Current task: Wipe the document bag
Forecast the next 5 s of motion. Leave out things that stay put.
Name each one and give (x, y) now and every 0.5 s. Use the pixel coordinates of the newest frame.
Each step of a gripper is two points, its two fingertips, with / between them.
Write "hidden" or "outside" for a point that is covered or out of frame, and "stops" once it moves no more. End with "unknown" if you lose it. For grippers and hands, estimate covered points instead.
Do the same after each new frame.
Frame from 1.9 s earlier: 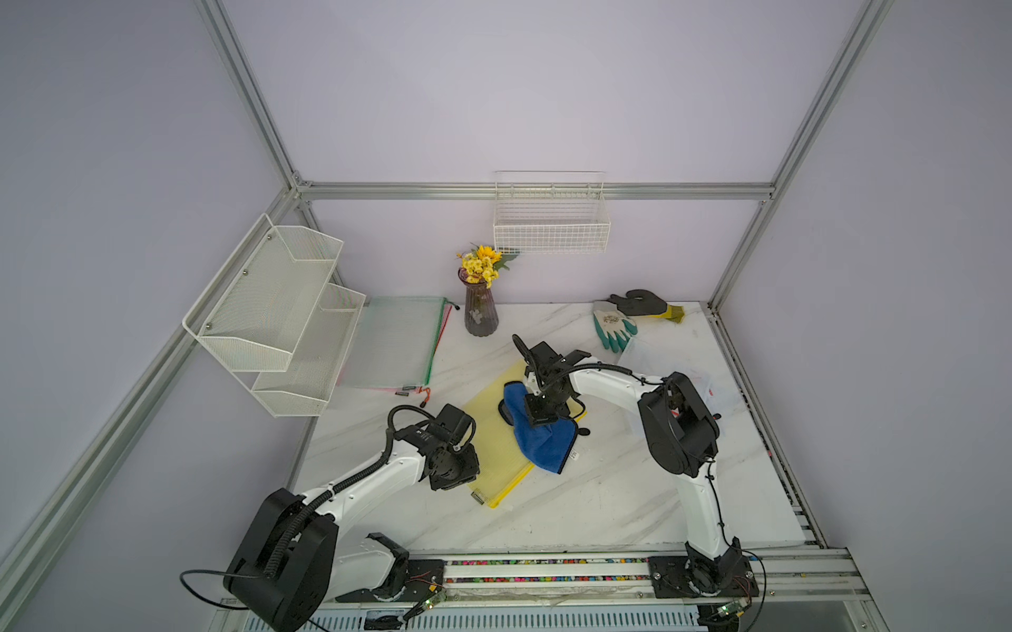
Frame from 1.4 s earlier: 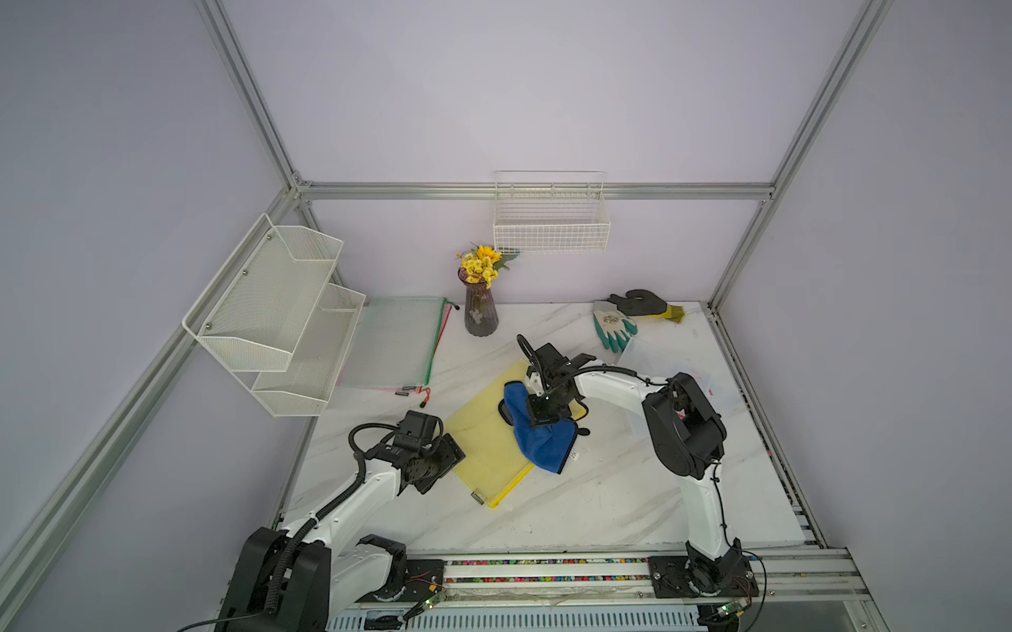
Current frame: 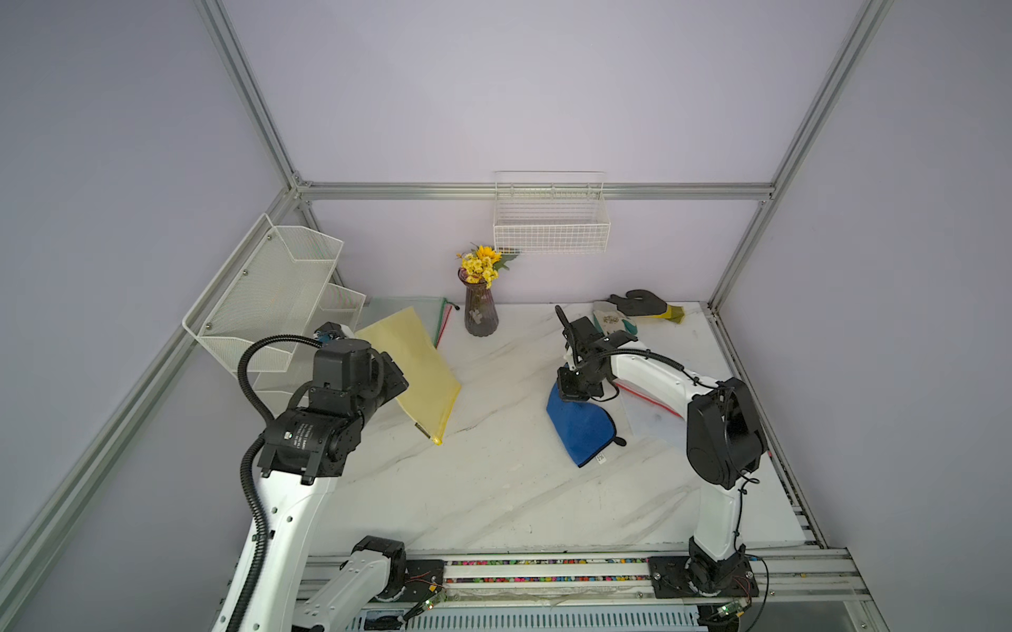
blue cleaning cloth: (580, 423) (585, 420) (588, 402) (566, 403) (527, 416) (535, 426) (537, 433) (531, 430) (545, 436) (514, 466) (531, 482)
yellow document bag: (410, 371) (421, 419) (486, 424) (510, 427) (506, 427) (515, 445) (526, 450) (528, 461) (528, 491) (528, 491) (530, 477)
robot's left gripper: (390, 368)/(390, 368) (467, 377)/(468, 377) (549, 427)/(550, 427) (538, 420)/(561, 414) (452, 392)/(471, 381) (457, 416)/(475, 407) (472, 447)/(484, 441) (477, 453)/(477, 453) (476, 453)/(476, 453) (482, 438)/(482, 437) (473, 432)/(473, 432)
robot's right gripper: (562, 399)/(563, 399) (572, 393)/(573, 393) (584, 371)/(584, 371) (571, 366)/(572, 366) (509, 402)/(510, 402) (525, 436)/(525, 436) (529, 437)/(529, 437) (477, 415)/(478, 415) (565, 422)/(565, 422) (486, 469)/(487, 468) (570, 454)/(571, 454)

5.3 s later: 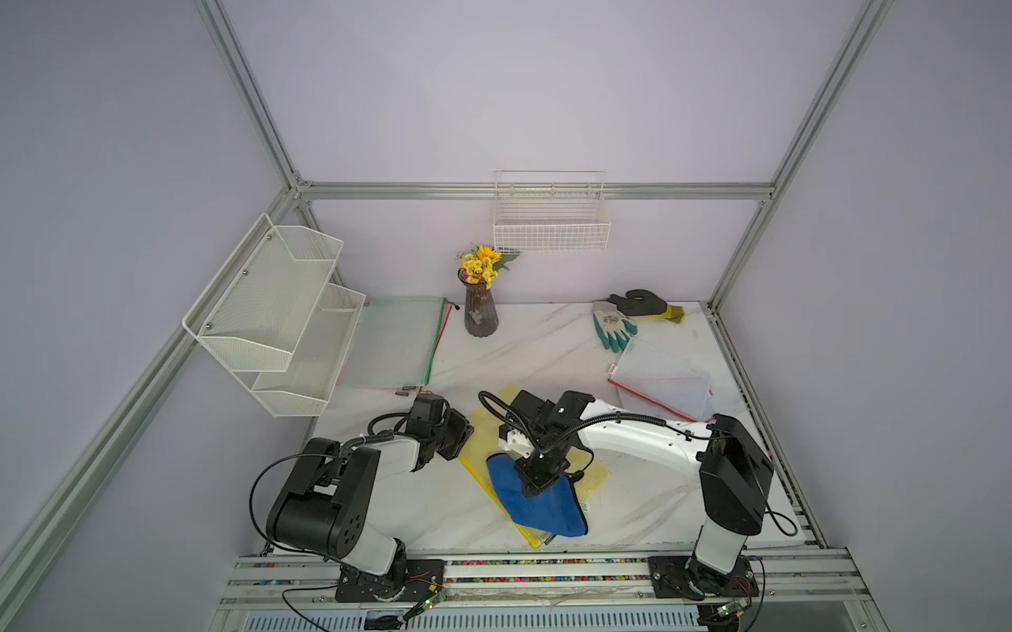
blue cleaning cloth: (538, 496) (615, 469) (506, 442) (574, 458) (568, 461) (561, 465) (561, 465) (560, 465) (564, 464) (580, 477) (581, 509)
yellow document bag: (531, 468) (523, 449) (520, 452) (520, 452) (520, 450) (520, 447) (521, 448) (522, 449) (518, 440) (504, 379) (523, 315)
robot's left gripper: (472, 431)/(472, 430) (464, 435)/(464, 435) (457, 445)/(458, 444) (457, 445)/(458, 444) (457, 443)/(458, 443) (446, 456)/(458, 433) (440, 485)/(451, 460) (459, 466)/(465, 452) (454, 454)/(455, 453) (446, 328)/(446, 327) (520, 264)/(521, 263)
robot's right gripper: (526, 492)/(527, 492) (594, 457)/(594, 457) (485, 422)/(486, 422) (551, 435)/(552, 435) (523, 471)/(523, 471) (559, 465)/(560, 465) (560, 467)/(561, 467) (560, 468)/(560, 468) (558, 465)/(559, 465) (581, 482)/(582, 482) (578, 517)/(578, 517)

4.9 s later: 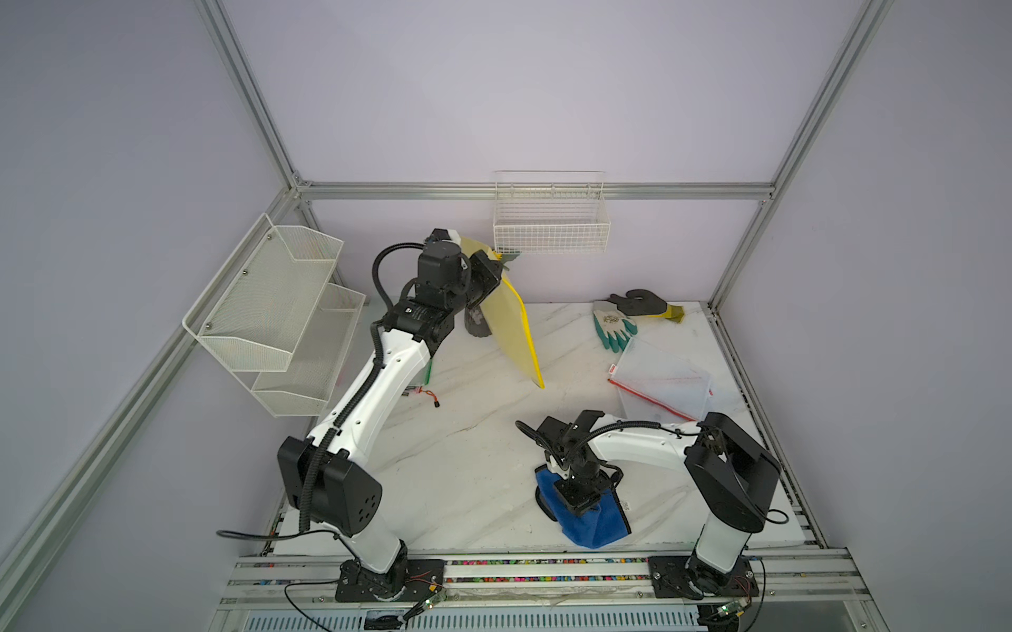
blue cleaning cloth: (582, 507) (576, 515) (570, 522) (567, 527) (564, 532) (562, 532) (552, 525) (534, 491) (528, 474) (528, 469) (527, 463)
yellow document bag: (506, 314) (593, 320) (663, 329) (667, 354) (670, 379) stops
robot's left gripper: (502, 264)/(502, 264) (601, 245)/(601, 244) (635, 290)/(635, 289) (623, 354)/(623, 354) (616, 368)/(616, 367) (611, 381)/(616, 364) (582, 379)/(599, 358) (479, 394)/(504, 369) (430, 405)/(441, 382) (424, 387)/(427, 370) (421, 373)/(421, 368)
robot's right gripper: (579, 516)/(580, 516) (568, 525)/(569, 525) (566, 533)/(566, 533) (564, 537)/(565, 537) (561, 541)/(562, 541) (559, 543)/(559, 543) (554, 541)/(554, 541) (528, 489)/(529, 489) (523, 480)/(524, 480) (523, 473)/(523, 473) (520, 467)/(521, 467)

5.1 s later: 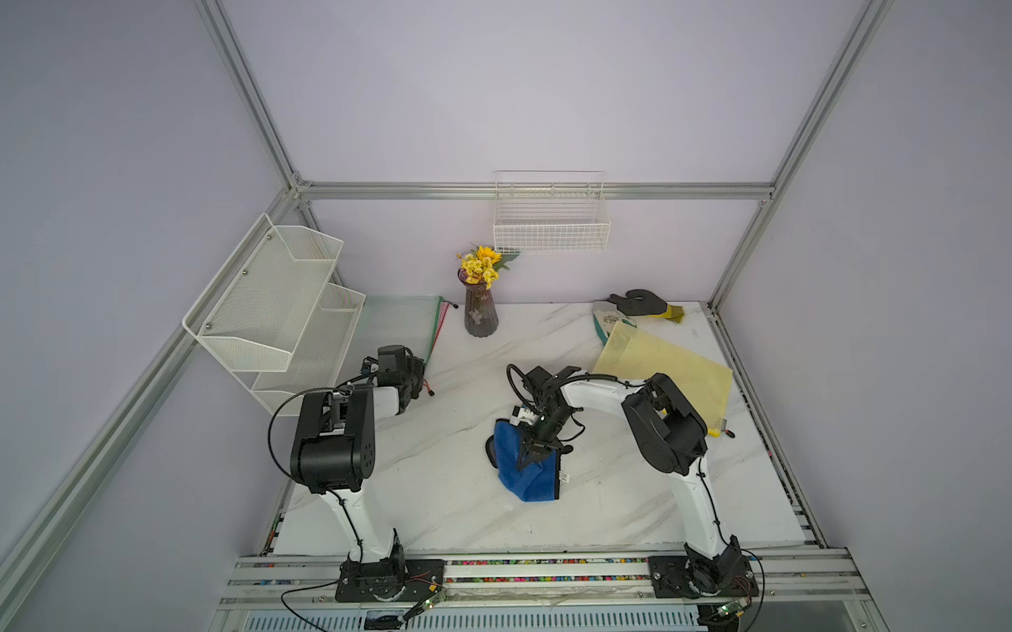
blue cleaning cloth: (527, 461) (528, 457) (552, 411) (511, 410) (516, 434) (527, 421) (482, 445) (537, 434) (539, 454) (567, 446) (546, 450)
green document bag: (389, 335) (389, 333) (439, 377) (493, 419) (514, 435) (516, 446) (525, 445) (526, 451) (515, 440) stops
robot's left gripper: (418, 371)/(420, 362) (423, 355)/(423, 354) (471, 401)/(471, 400) (487, 487)/(487, 486) (502, 504)/(502, 504) (481, 510)/(482, 509) (480, 503)/(481, 503) (466, 504)/(467, 503) (461, 492)/(462, 491) stops
robot's right gripper: (521, 467)/(521, 467) (522, 460)/(523, 460) (546, 392)/(547, 392) (500, 398)/(501, 397) (501, 434)/(502, 434) (528, 405)/(529, 405) (490, 435)/(491, 435) (525, 426)/(526, 425) (532, 461)/(533, 460) (553, 434)/(554, 433) (547, 448)/(548, 447)

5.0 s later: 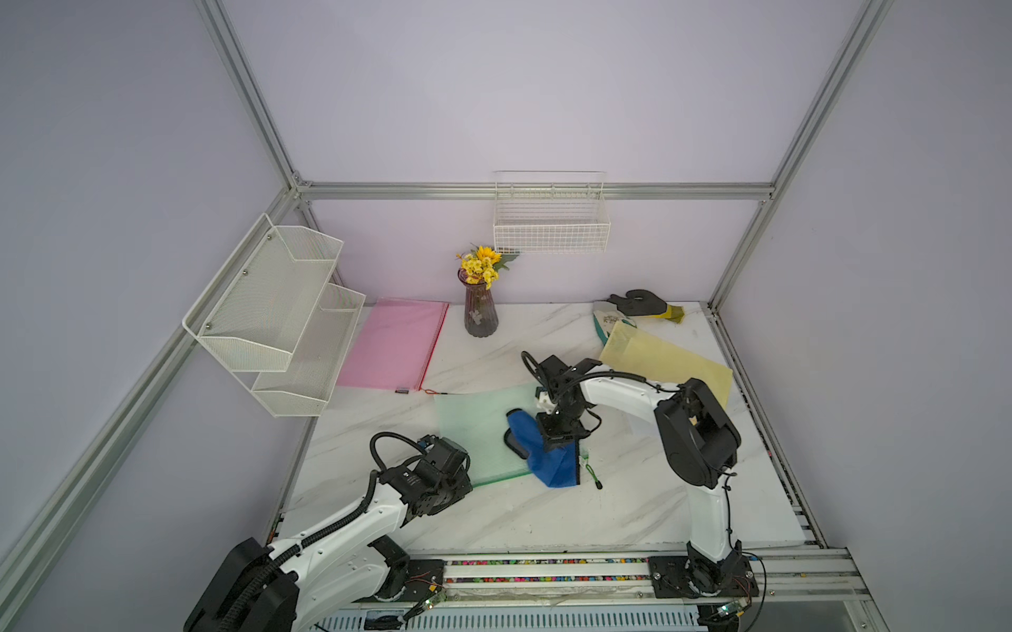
blue cleaning cloth: (546, 450) (485, 424) (518, 418) (517, 431) (564, 432) (582, 439) (576, 444) (577, 438) (580, 412) (545, 394) (512, 425)
green document bag: (509, 434) (510, 432) (513, 433) (514, 434) (514, 432) (495, 402) (443, 355) (471, 395) (479, 433) (486, 426) (487, 425)
robot's left gripper: (459, 487)/(460, 487) (461, 486)/(462, 486) (462, 484)/(463, 483) (460, 485)/(461, 484) (461, 484)/(461, 483) (458, 444)/(459, 444) (387, 372)/(388, 372) (436, 407)/(437, 407) (522, 451)/(525, 451) (520, 436)/(545, 433) (439, 439)/(453, 430)
robot's right gripper: (547, 447)/(548, 447) (486, 408)/(487, 408) (510, 409)/(511, 409) (495, 428)/(495, 427) (524, 455)/(525, 455) (571, 433)/(572, 433) (559, 441)/(559, 441) (562, 431)/(563, 431) (565, 396)/(566, 396) (545, 374)/(546, 373) (508, 431)/(508, 431)

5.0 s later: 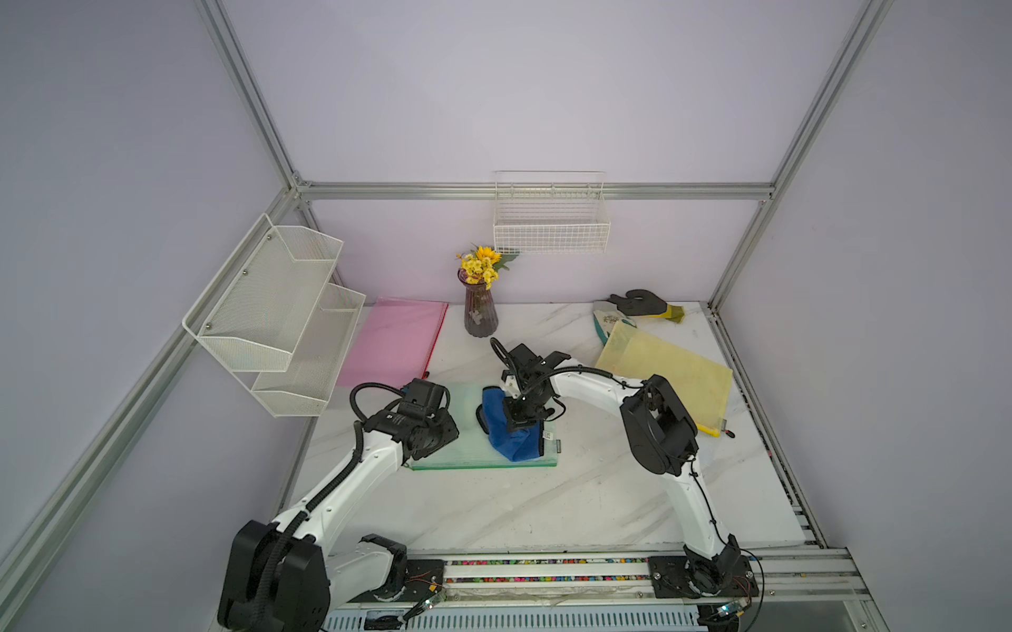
blue cleaning cloth: (512, 425) (544, 439) (511, 417) (514, 433) (518, 452) (544, 459) (553, 452) (530, 452) (527, 453) (553, 450) (566, 455)
green document bag: (487, 425) (519, 444) (522, 438) (528, 448) (535, 460) (531, 456) (512, 442) (498, 442) (496, 442) (506, 441) (506, 441)
robot's left gripper: (439, 439)/(453, 430) (460, 453)/(469, 448) (468, 458)/(469, 458) (471, 457)/(472, 456) (481, 446)/(481, 446) (481, 424)/(481, 424) (450, 384)/(450, 384) (436, 348)/(436, 347) (478, 364)/(478, 364) (475, 422)/(475, 422) (449, 435)/(466, 418)
robot's right gripper: (508, 431)/(508, 431) (542, 442)/(543, 442) (487, 395)/(487, 395) (514, 425)/(514, 425) (514, 441)/(515, 441) (555, 468)/(555, 467) (532, 459)/(533, 459) (537, 457)/(537, 457) (512, 458)/(512, 458) (542, 454)/(543, 454) (558, 462)/(558, 462)

